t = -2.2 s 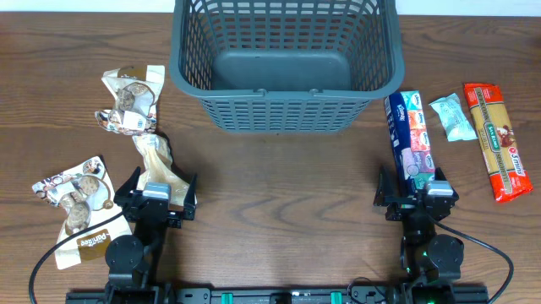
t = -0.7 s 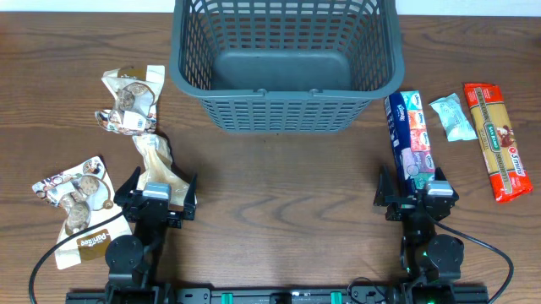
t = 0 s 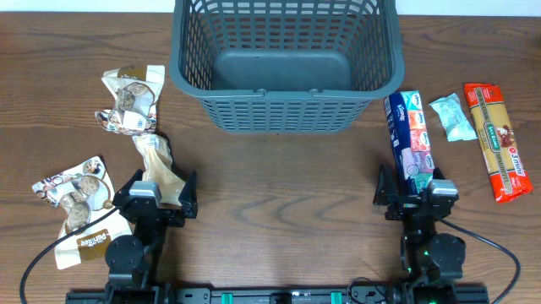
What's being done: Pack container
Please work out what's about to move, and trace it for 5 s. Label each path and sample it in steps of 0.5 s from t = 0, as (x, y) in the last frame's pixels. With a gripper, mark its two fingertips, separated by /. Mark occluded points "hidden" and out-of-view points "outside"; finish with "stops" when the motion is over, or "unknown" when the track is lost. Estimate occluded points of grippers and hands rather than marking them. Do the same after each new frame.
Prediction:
Kleenex tissue multipack: (412, 145) (412, 145) (412, 145) (412, 145) (412, 145) (415, 138) (418, 131) (467, 35) (353, 10) (298, 34) (282, 68)
robot's right gripper: (386, 168)/(430, 170) (418, 146)/(470, 151) (430, 144)/(481, 142) (417, 127)/(460, 119) (397, 132)/(431, 126) (401, 135)/(416, 133) (412, 113)/(418, 113) outside outside (278, 52)/(278, 44) (276, 83)/(279, 47)

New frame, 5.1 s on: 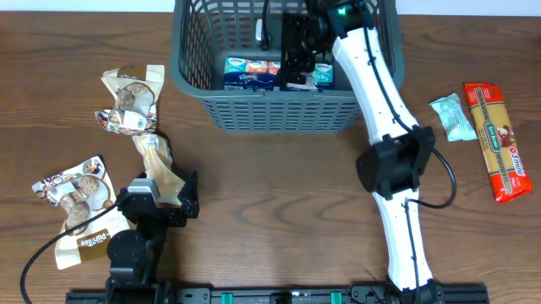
small teal packet: (453, 117) (453, 117) (453, 117) (453, 117) (453, 117) (453, 117) (449, 118) (443, 109) (420, 63) (373, 14) (297, 66)
robot's right gripper: (275, 78)/(278, 39) outside (475, 61)/(518, 48) (455, 97)/(490, 94) (452, 104)/(488, 104) (437, 122)/(470, 121) (432, 124)/(460, 123) (440, 121)/(442, 121) (454, 18)/(455, 17) outside (297, 69)/(298, 66)

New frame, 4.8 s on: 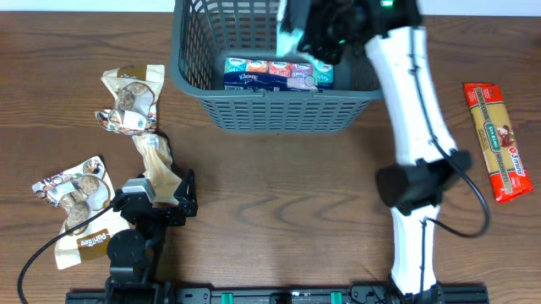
small teal packet: (298, 45) (292, 90) (287, 110) stops
orange spaghetti packet: (497, 142) (497, 142) (497, 142) (497, 142) (497, 142) (497, 142) (486, 130) (475, 119) (465, 95) (459, 19) (369, 7)
robot's right gripper: (300, 47)/(300, 45) (297, 95)/(300, 63) (365, 22)/outside (524, 66)/outside (503, 116)/outside (484, 133)/(521, 131) (479, 135)/(515, 134) (484, 136)/(494, 137) (450, 81)/(458, 80) outside outside

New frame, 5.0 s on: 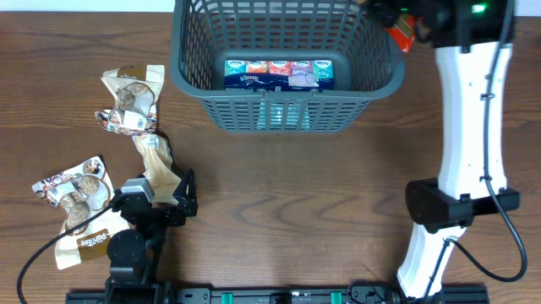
orange spaghetti packet: (374, 5) (309, 39) (292, 73) (292, 79) stops
crumpled beige pouch: (161, 171) (161, 171) (161, 171) (161, 171) (161, 171) (161, 171) (161, 171) (161, 172) (162, 173) (152, 148) (128, 95)
robot's left gripper: (144, 171)/(186, 170) (144, 171)/(186, 170) (144, 171)/(186, 170) (117, 181)/(165, 172) (106, 141)/(159, 133) (123, 135)/(170, 130) (110, 146)/(153, 136) (126, 156)/(164, 147) (151, 156)/(155, 154) (145, 130)/(150, 129) (105, 67)/(111, 66)
robot's right gripper: outside (291, 31)/(293, 25) (285, 71)/(296, 33) outside (434, 40)/(476, 34) (409, 80)/(443, 79) (405, 89)/(438, 89) (399, 88)/(431, 87) stops

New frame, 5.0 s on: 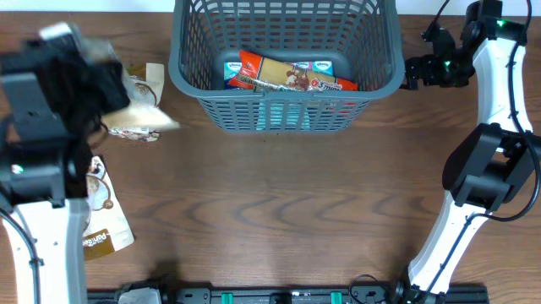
crumpled beige pouch: (127, 91) (173, 12) (266, 46) (267, 57) (267, 67) stops
crinkled white and brown mushroom pouch: (132, 101) (132, 101) (132, 101) (132, 101) (132, 101) (132, 101) (132, 102) (135, 103) (123, 86) (102, 57) (173, 47)
robot's left gripper: (100, 56)/(106, 54) outside (284, 4)/(287, 9) (274, 28)/(283, 60) outside (38, 25)/(97, 29) (94, 78)/(135, 81) (114, 98)/(150, 99) (134, 110)/(136, 110) (100, 59)/(102, 59) outside
robot's right gripper: (399, 84)/(432, 83) (402, 85)/(435, 84) (402, 86)/(436, 84) (402, 89)/(436, 88) (402, 89)/(436, 88) (402, 89)/(436, 88) (402, 90)/(435, 89) (403, 92)/(437, 90) stops

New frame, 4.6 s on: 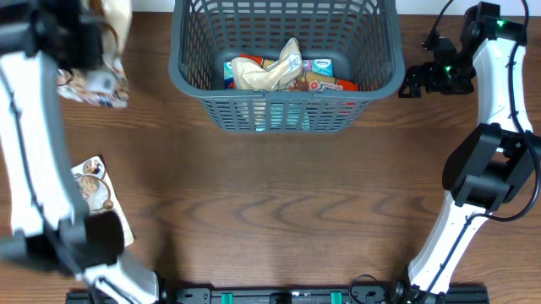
crinkled white and brown mushroom pouch: (97, 51) (191, 46) (285, 41) (286, 58) (279, 57) (271, 56) (267, 55) stops
robot's left gripper: (83, 37)/(86, 37) outside (282, 21)/(282, 24) (278, 15)/(283, 60) outside/(216, 20) outside/(51, 86) (24, 180)/(79, 160) (50, 206)/(101, 188) (64, 218)/(108, 201) (47, 196)/(93, 182) (52, 200)/(95, 189)

